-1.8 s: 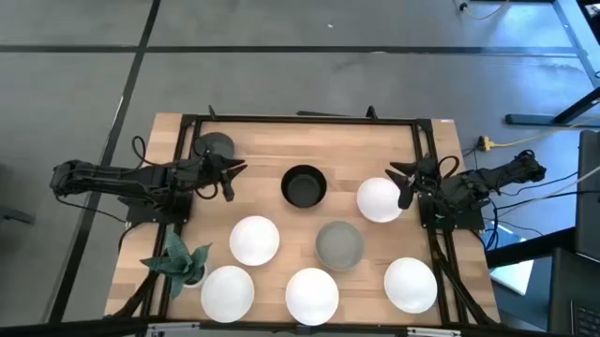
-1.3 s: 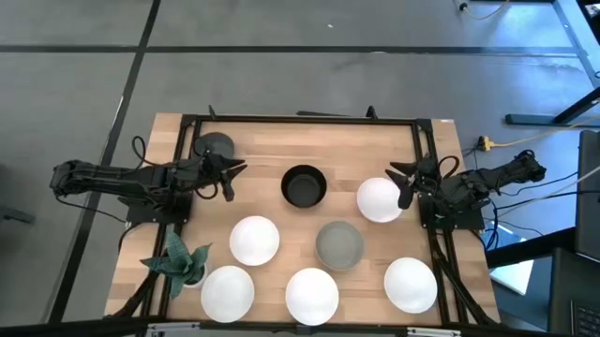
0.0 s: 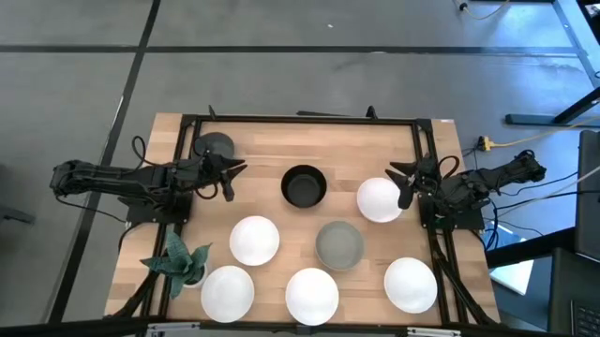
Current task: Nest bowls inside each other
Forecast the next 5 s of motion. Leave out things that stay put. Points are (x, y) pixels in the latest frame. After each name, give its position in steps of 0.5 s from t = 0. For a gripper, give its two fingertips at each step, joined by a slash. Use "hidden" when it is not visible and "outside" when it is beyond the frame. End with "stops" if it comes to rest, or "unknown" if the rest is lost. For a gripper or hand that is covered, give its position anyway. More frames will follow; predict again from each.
white bowl: (380, 199) (380, 199) (380, 199) (380, 199) (380, 199) (380, 199) (378, 202) (370, 211) (356, 198) (336, 192) (315, 188)
robot's right gripper: (386, 170)/(390, 164) (388, 164)/(394, 157) (385, 174)/(389, 166) (390, 181)/(395, 176) (400, 193)/(407, 190) (400, 197)/(408, 193) (394, 202)/(399, 200) (384, 204)/(385, 203) (370, 186)/(370, 186) (334, 169)/(334, 169) (312, 171)/(312, 171)

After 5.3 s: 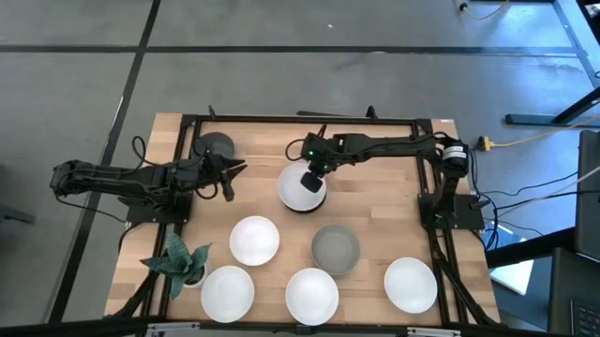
robot's left gripper: (245, 162)/(247, 165) (245, 162)/(247, 165) (245, 162)/(247, 165) (245, 162)/(247, 165) (245, 162)/(247, 165) (245, 162)/(247, 165) (246, 162)/(247, 166) (249, 172)/(250, 175) (249, 174)/(250, 177) (256, 193)/(256, 197) (264, 192)/(265, 197)
robot's right gripper: (311, 170)/(311, 170) (313, 170)/(313, 170) (312, 172)/(314, 169) (311, 175)/(314, 169) (306, 175)/(311, 165) (302, 175)/(307, 165) (301, 176)/(305, 165) (306, 178)/(309, 166) (332, 175)/(337, 164) (339, 175)/(344, 165) (339, 176)/(344, 166)

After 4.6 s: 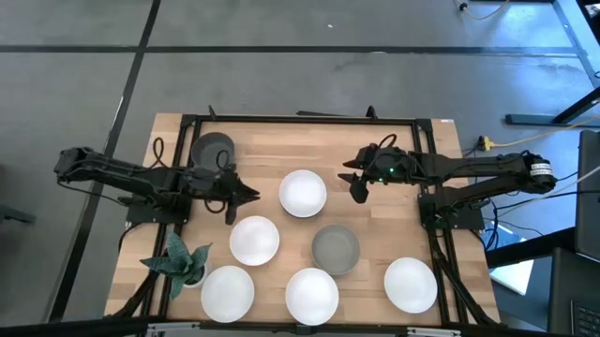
white bowl: (254, 241) (254, 241) (254, 241) (254, 241) (257, 238) (260, 235) (266, 227) (286, 199) (296, 194) stops
robot's left gripper: (261, 193)/(261, 197) (265, 191)/(265, 198) (266, 197)/(265, 206) (262, 213)/(262, 223) (262, 216)/(262, 226) (262, 216)/(262, 220) (265, 207)/(265, 207) (283, 176)/(283, 176) (292, 173)/(292, 173) (294, 177)/(294, 178) (295, 175)/(297, 182)

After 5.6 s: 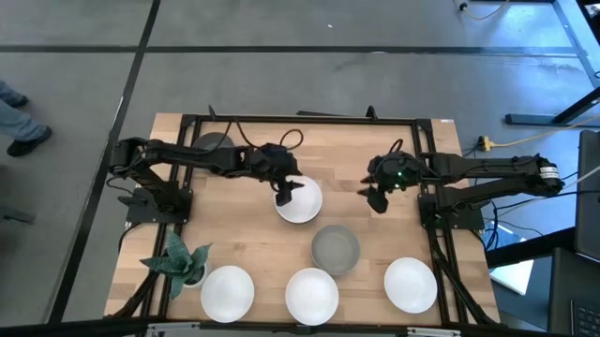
white bowl: (411, 286) (411, 286) (411, 286) (411, 286) (411, 286) (411, 286) (409, 285) (396, 279) (367, 248) (333, 220) (303, 203)
robot's left gripper: (302, 177)/(304, 186) (301, 193)/(301, 203) (303, 201)/(303, 212) (309, 205)/(310, 216) (307, 216)/(308, 226) (306, 217)/(308, 228) (306, 216)/(308, 227) (306, 215)/(308, 226) (299, 208)/(301, 220) (289, 198)/(291, 210) (282, 199)/(284, 210)
robot's right gripper: (358, 194)/(361, 184) (380, 234)/(382, 225) (387, 259)/(385, 251) (408, 265)/(404, 256) (401, 269)/(397, 260) (399, 269)/(396, 261) (398, 266)/(397, 262) (394, 256)/(393, 256) (375, 231)/(375, 231) (332, 186)/(332, 186) (304, 180)/(304, 180)

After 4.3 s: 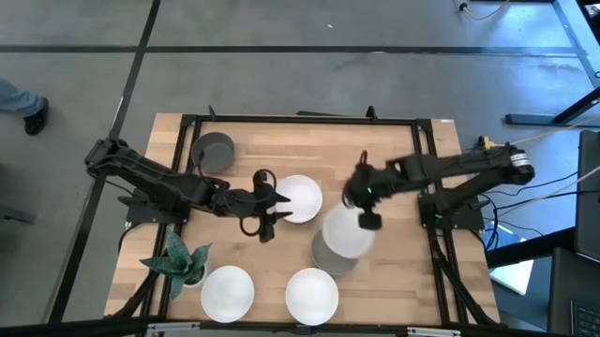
white bowl: (349, 230) (310, 205) stops
white bowl: (228, 294) (228, 294) (228, 294) (228, 294) (228, 294) (228, 294) (228, 294) (228, 294) (236, 289) (254, 272) (277, 247)
robot's left gripper: (290, 200)/(292, 212) (285, 199)/(287, 210) (280, 199)/(282, 210) (280, 199)/(282, 210) (278, 209)/(279, 220) (258, 240)/(257, 251) (242, 254)/(240, 264) (241, 262)/(239, 273) (241, 264)/(241, 268) (256, 249)/(256, 249) (279, 223)/(279, 223)
robot's right gripper: (349, 203)/(349, 203) (312, 176)/(312, 176) (309, 185)/(309, 185) (310, 190)/(311, 183) (311, 176)/(312, 166) (326, 177)/(327, 165) (325, 177)/(326, 165) (325, 177)/(326, 165) (325, 177)/(326, 165) (330, 179)/(330, 167) (345, 179)/(346, 167)

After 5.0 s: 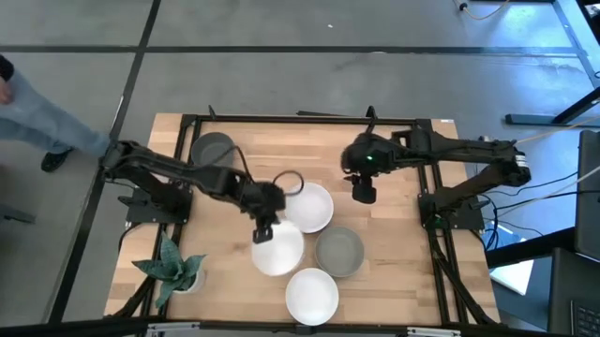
white bowl: (277, 247) (301, 201) (309, 205) stops
robot's left gripper: (279, 223)/(279, 223) (296, 179)/(296, 179) (304, 185)/(304, 185) (298, 188)/(298, 189) (298, 187)/(300, 193) (306, 177)/(307, 185) (303, 218)/(303, 226) (304, 263)/(306, 271) (299, 267)/(301, 274) stops
robot's right gripper: (345, 179)/(346, 167) (370, 184)/(372, 174) (375, 183)/(377, 173) (375, 183)/(377, 172) (375, 182)/(377, 172) (375, 188)/(376, 178) (372, 189)/(373, 179) (371, 192)/(371, 181) stops

